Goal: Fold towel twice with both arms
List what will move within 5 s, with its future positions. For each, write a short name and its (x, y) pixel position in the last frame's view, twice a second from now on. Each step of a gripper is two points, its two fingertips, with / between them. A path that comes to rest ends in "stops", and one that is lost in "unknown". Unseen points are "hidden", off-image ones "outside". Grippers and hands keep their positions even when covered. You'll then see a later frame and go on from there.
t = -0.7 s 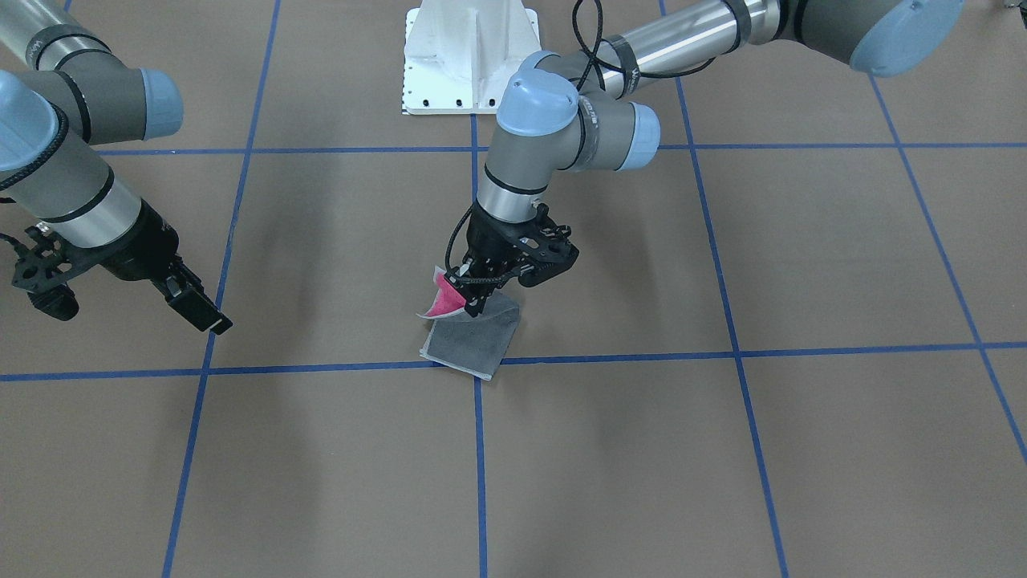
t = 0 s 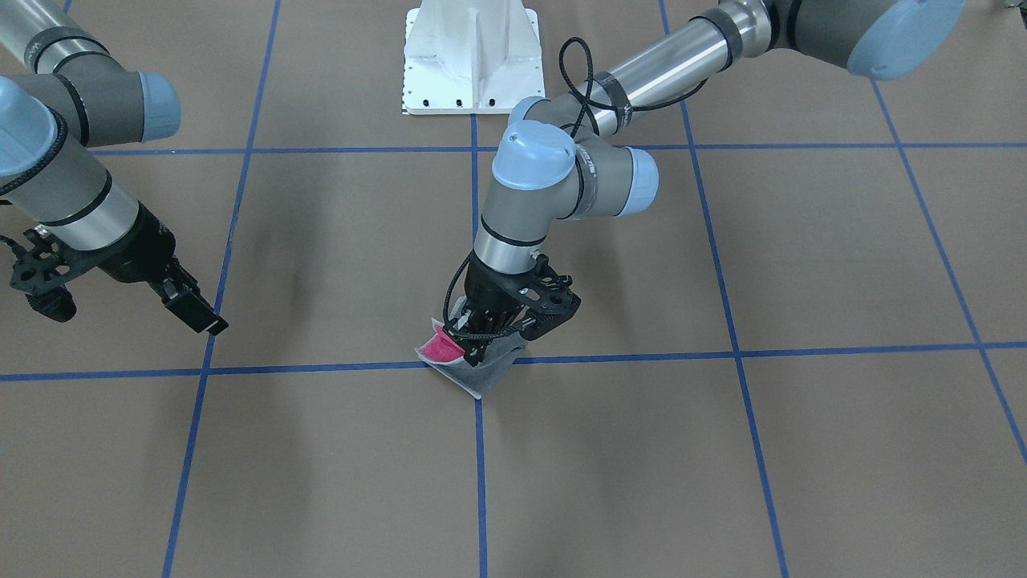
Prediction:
robot's left gripper: (471, 365)/(470, 365) (472, 381)/(471, 381) (494, 375)/(451, 396) (497, 375)/(449, 399) (501, 368)/(454, 392) (512, 358)/(468, 383) (508, 354)/(464, 378) (492, 337)/(449, 360) (481, 325)/(437, 347) (477, 321)/(433, 343) (482, 292)/(438, 309)
robot's right gripper: (222, 328)/(193, 289) (222, 327)/(193, 288) (223, 326)/(194, 287) (250, 322)/(219, 285) (282, 319)/(248, 284) (285, 318)/(252, 283) (285, 317)/(252, 282) (274, 321)/(241, 285) (262, 323)/(231, 285) (258, 324)/(227, 286) (249, 325)/(219, 287)

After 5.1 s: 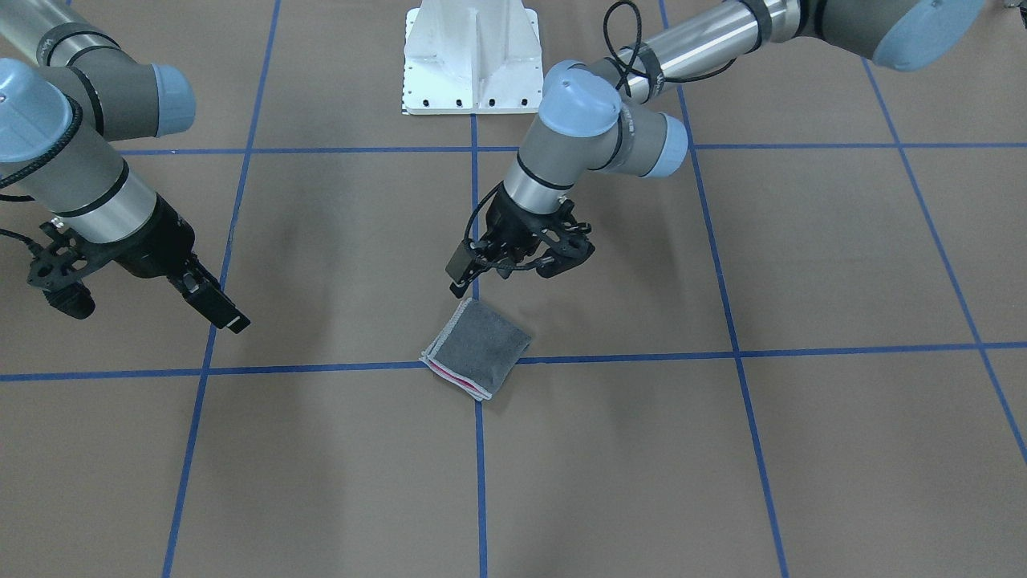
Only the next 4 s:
robot's left gripper: (496, 282)/(452, 298) (650, 271)/(604, 277) (874, 276)/(811, 269) outside/(958, 247) outside outside outside outside outside
robot's right gripper: (244, 326)/(213, 288) (170, 331)/(130, 300) (24, 317)/outside outside outside outside outside outside outside

